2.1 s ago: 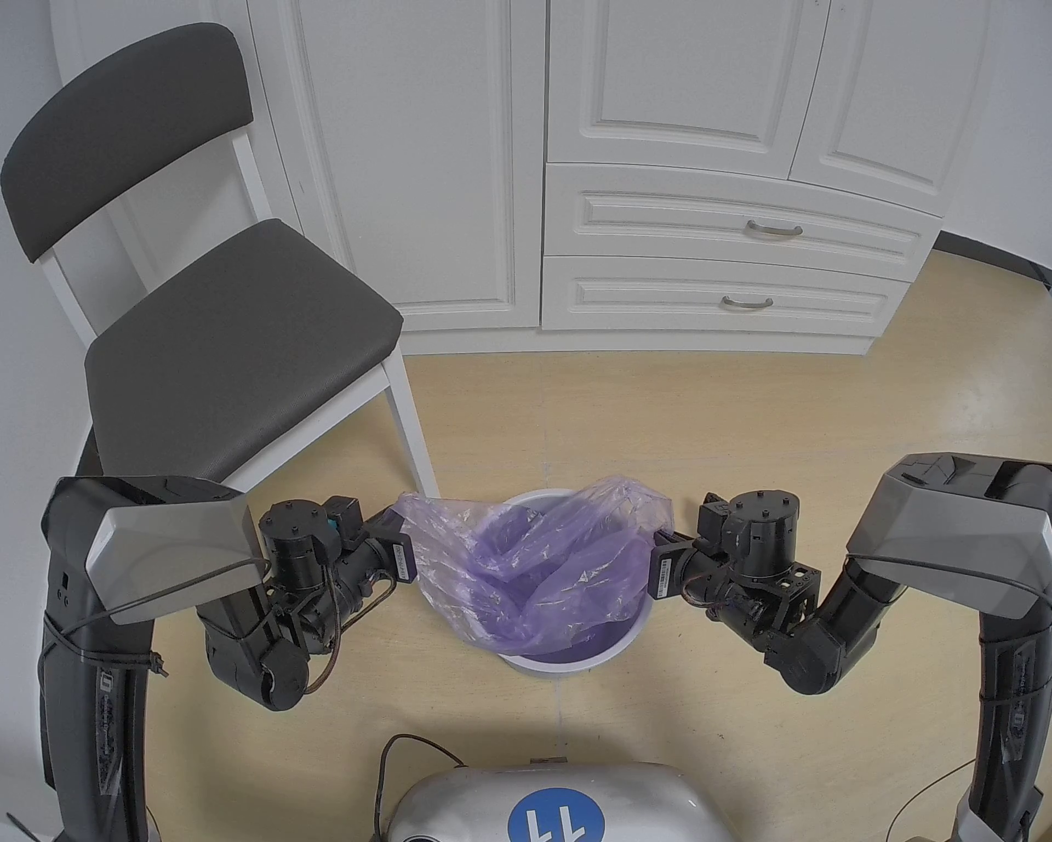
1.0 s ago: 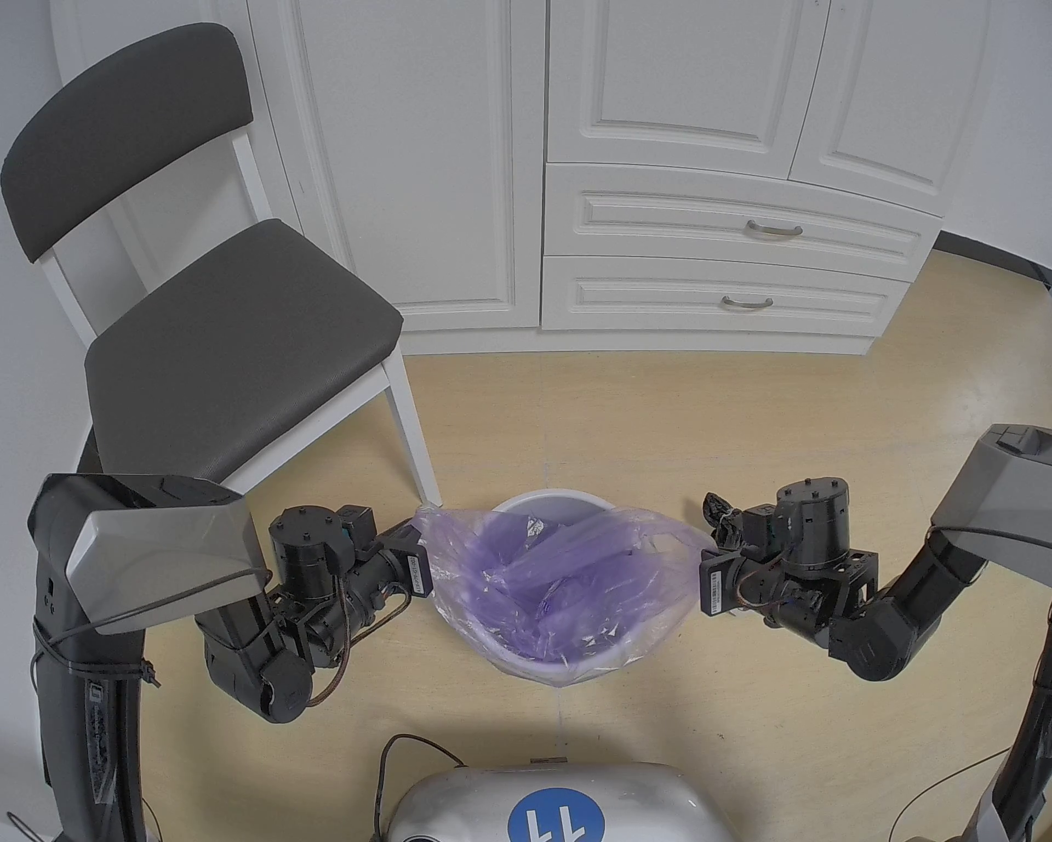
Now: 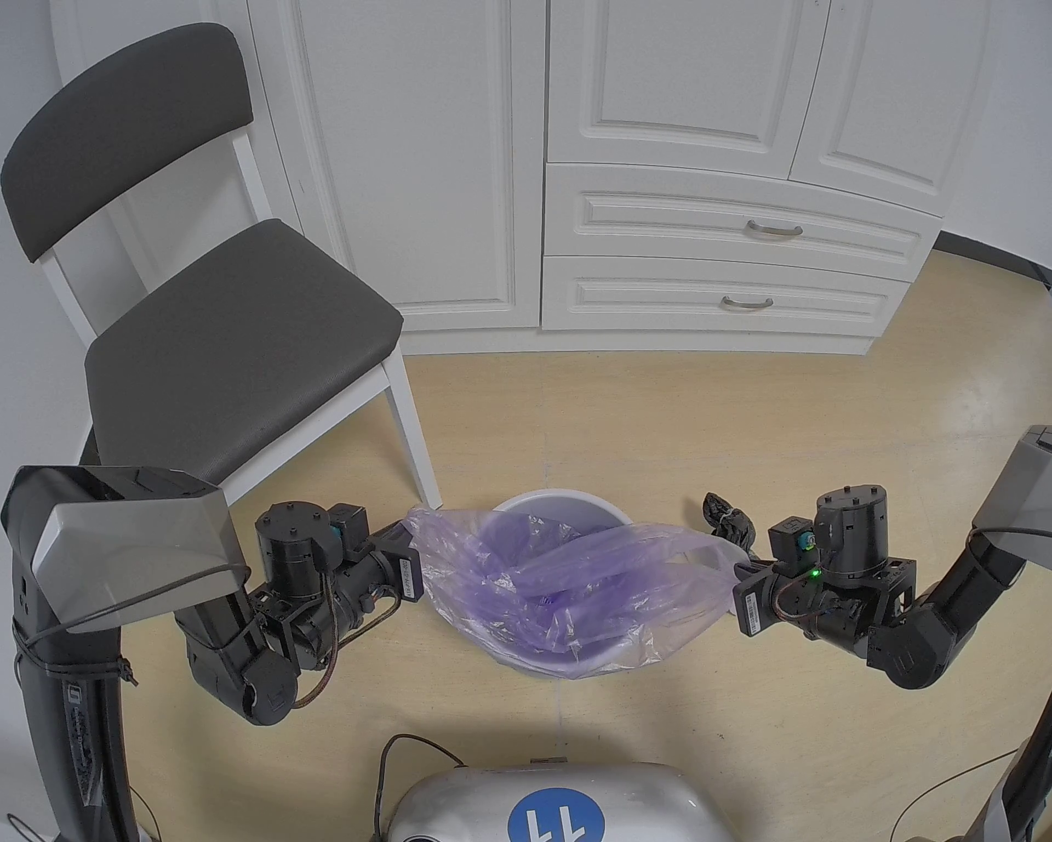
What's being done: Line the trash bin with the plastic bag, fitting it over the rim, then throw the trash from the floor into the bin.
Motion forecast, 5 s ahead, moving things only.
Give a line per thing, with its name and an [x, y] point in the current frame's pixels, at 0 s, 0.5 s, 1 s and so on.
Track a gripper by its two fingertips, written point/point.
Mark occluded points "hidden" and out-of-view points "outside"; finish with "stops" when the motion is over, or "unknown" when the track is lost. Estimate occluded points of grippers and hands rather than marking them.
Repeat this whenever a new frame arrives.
purple plastic bag: [570, 589] [572, 593] [573, 596] [575, 598] [575, 603] [565, 585] [553, 592] [549, 596] [554, 614] stops
robot's left gripper: [408, 530]/[412, 530] [403, 533]/[408, 534] [405, 547]/[409, 549] [404, 551]/[409, 552] [401, 558]/[405, 560] [377, 539]/[381, 540] [394, 546]/[398, 547] [409, 553]/[413, 553] [381, 582]/[385, 584] [384, 605]/[387, 607] [396, 557]/[399, 558]
robot's right gripper: [739, 568]/[742, 567] [745, 575]/[749, 573] [749, 584]/[753, 582] [750, 589]/[754, 586] [757, 595]/[761, 592] [751, 575]/[754, 573] [698, 574]/[701, 573] [670, 581]/[673, 580] [721, 625]/[724, 623] [723, 664]/[727, 662] [702, 646]/[716, 638]

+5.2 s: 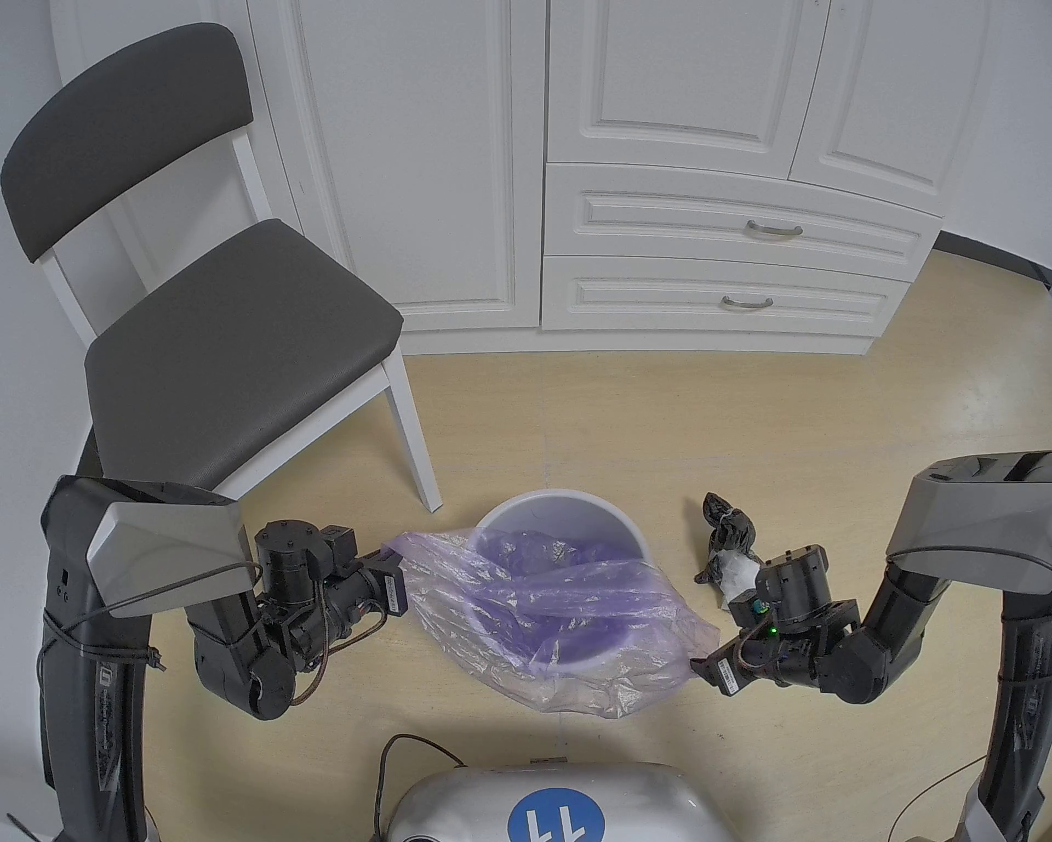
purple plastic bag: [552, 618] [555, 618] [556, 618] [556, 618] [555, 618] [555, 617] [554, 617] [553, 617] [554, 615] [565, 594] [569, 562]
robot's left gripper: [397, 554]/[401, 555] [397, 546]/[401, 547] [399, 547]/[403, 547] [400, 545]/[404, 546] [402, 547]/[406, 548] [403, 549]/[407, 550] [401, 545]/[405, 546] [400, 545]/[404, 546] [401, 545]/[404, 546] [415, 548]/[419, 549] [431, 532]/[435, 532]
robot's right gripper: [696, 661]/[743, 628] [711, 668]/[762, 611] [707, 625]/[767, 570] [680, 602]/[750, 555] [667, 604]/[739, 552] [638, 609]/[705, 540] [602, 627]/[650, 550] [583, 622]/[626, 551] [590, 562]/[603, 545] [613, 492]/[616, 489] [609, 452]/[612, 450]

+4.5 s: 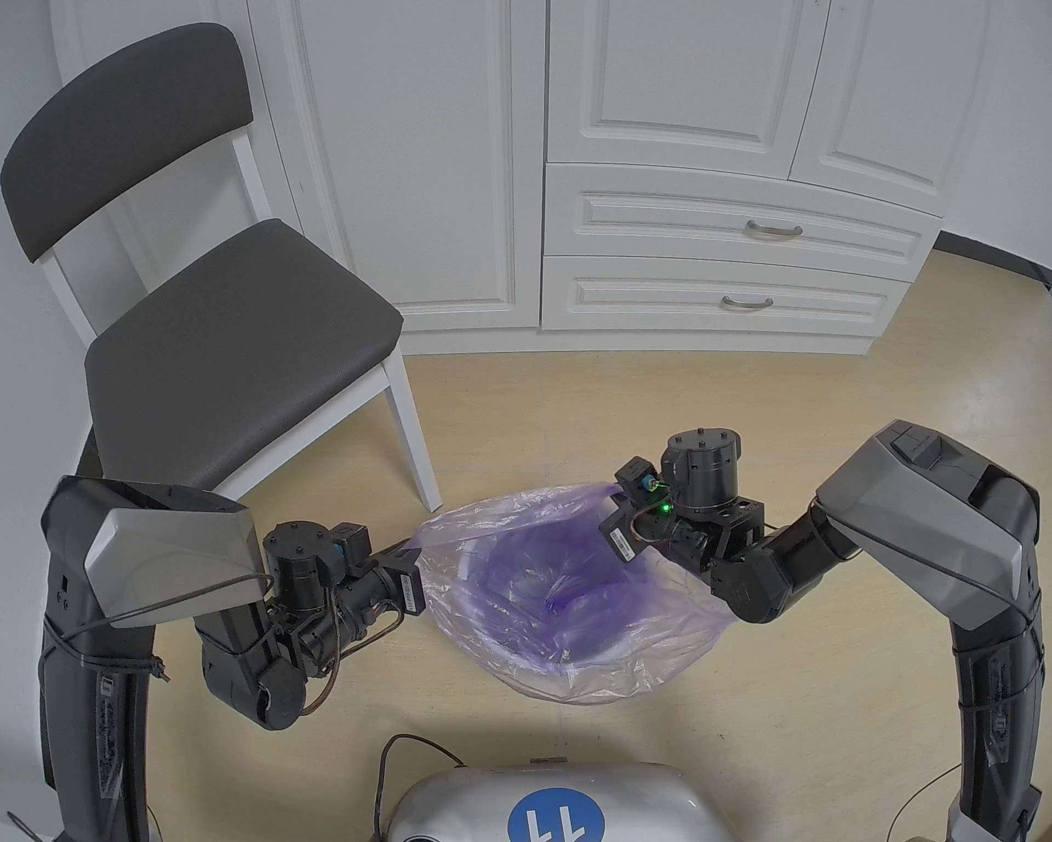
purple plastic bag: [565, 594] [569, 562] stops
robot's left gripper: [415, 548]/[419, 549] [431, 532]/[435, 532] [437, 535]/[441, 535] [403, 539]/[472, 537] [396, 533]/[470, 538] [383, 517]/[459, 520] [372, 512]/[451, 516] [373, 505]/[454, 509] [395, 504]/[478, 509] [437, 480]/[523, 486] [454, 500]/[538, 509]
robot's right gripper: [613, 492]/[616, 489] [609, 452]/[612, 450] [580, 480]/[646, 457] [596, 476]/[668, 465] [610, 492]/[685, 486] [630, 493]/[710, 483] [657, 520]/[738, 491] [671, 526]/[752, 492] [672, 506]/[755, 490] [669, 508]/[750, 493] [654, 498]/[734, 488]

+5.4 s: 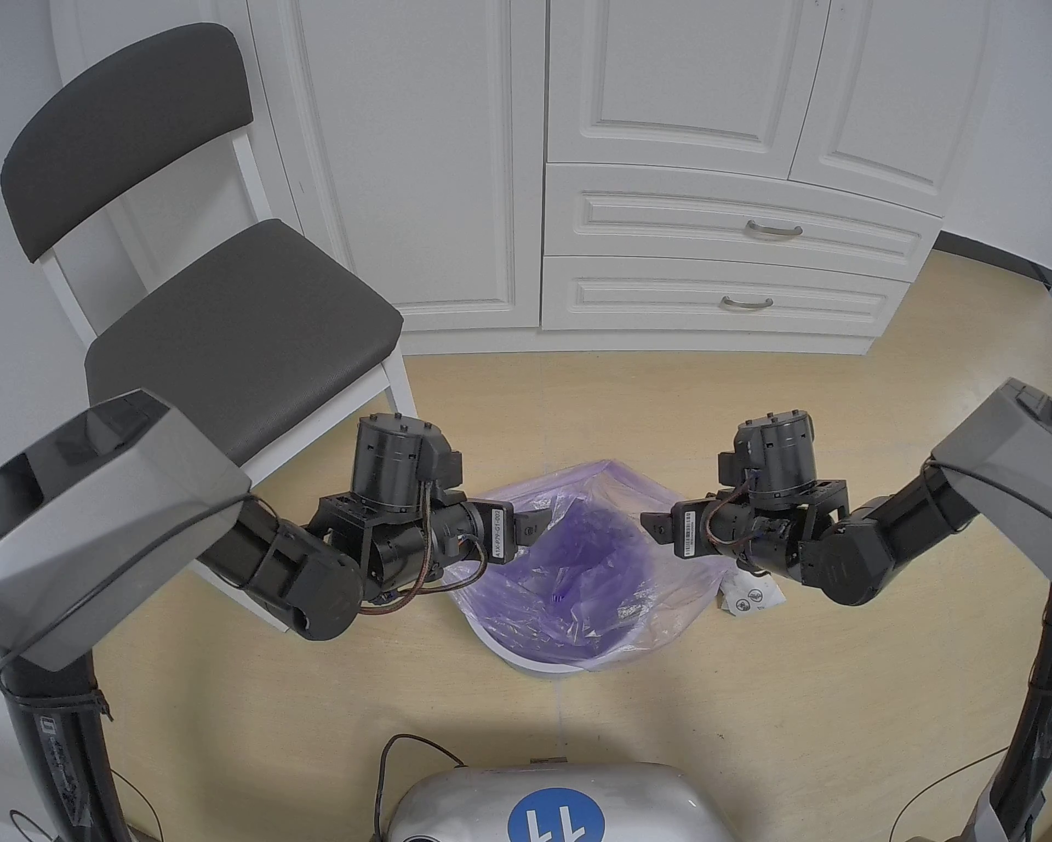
purple plastic bag: [575, 564] [574, 564] [574, 563] [566, 560] [562, 568] [564, 576] [562, 576] [562, 576] [562, 576] [561, 577] [566, 593]
robot's left gripper: [465, 508]/[546, 517] [430, 519]/[504, 522] [411, 504]/[482, 501] [403, 496]/[469, 488] [389, 519]/[454, 511] [377, 532]/[444, 525] [378, 518]/[447, 511] [384, 506]/[457, 501] [388, 502]/[463, 498] stops
robot's right gripper: [647, 518]/[722, 507] [657, 520]/[727, 517] [661, 502]/[725, 511] [653, 498]/[713, 516] [652, 524]/[712, 541] [662, 542]/[723, 555] [665, 527]/[728, 540] [669, 512]/[735, 525] [654, 520]/[723, 527] [623, 566]/[697, 561] [638, 646]/[709, 615]

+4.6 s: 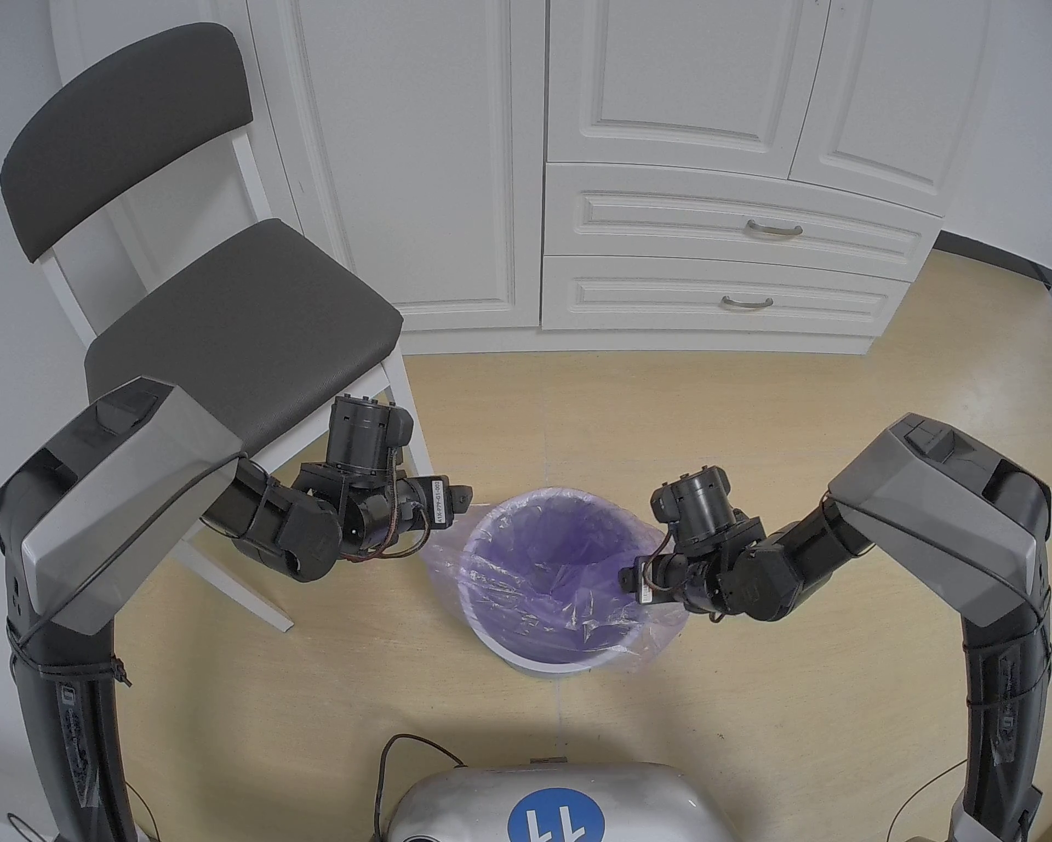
purple plastic bag: [561, 577] [567, 597] [574, 589] [581, 581] stops
white round trash bin: [556, 582] [572, 597] [575, 588] [578, 579] stops
robot's right gripper: [624, 576]/[698, 569] [635, 658]/[706, 624] [617, 648]/[688, 616] [616, 630]/[689, 601] [598, 610]/[674, 590] [581, 642]/[659, 615] [575, 670]/[654, 634] [572, 688]/[649, 650] [572, 691]/[647, 655] [574, 687]/[647, 655] [573, 678]/[646, 652]

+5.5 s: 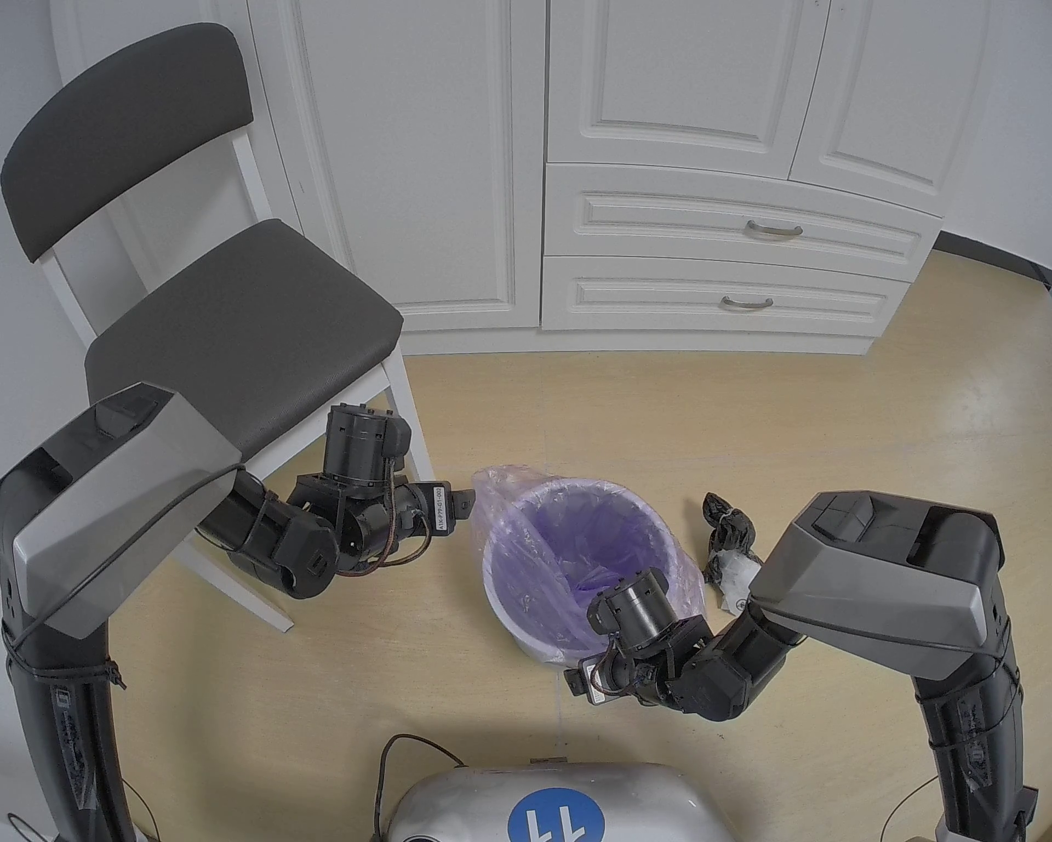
robot's left gripper: [392, 499]/[470, 499] [394, 500]/[472, 500] [395, 498]/[474, 498] [413, 509]/[494, 512] [432, 516]/[512, 519] [461, 534]/[541, 537] [461, 547]/[541, 550] [432, 563]/[511, 569] [428, 536]/[508, 535] [434, 554]/[512, 555] [398, 573]/[476, 588]
robot's right gripper: [572, 673]/[645, 649] [576, 681]/[650, 652] [586, 670]/[663, 635] [594, 638]/[673, 605] [577, 577]/[656, 566] [565, 560]/[642, 556] [516, 597]/[598, 592] [551, 550]/[638, 544] [615, 487]/[697, 488] [637, 499]/[714, 497] [650, 534]/[726, 520]

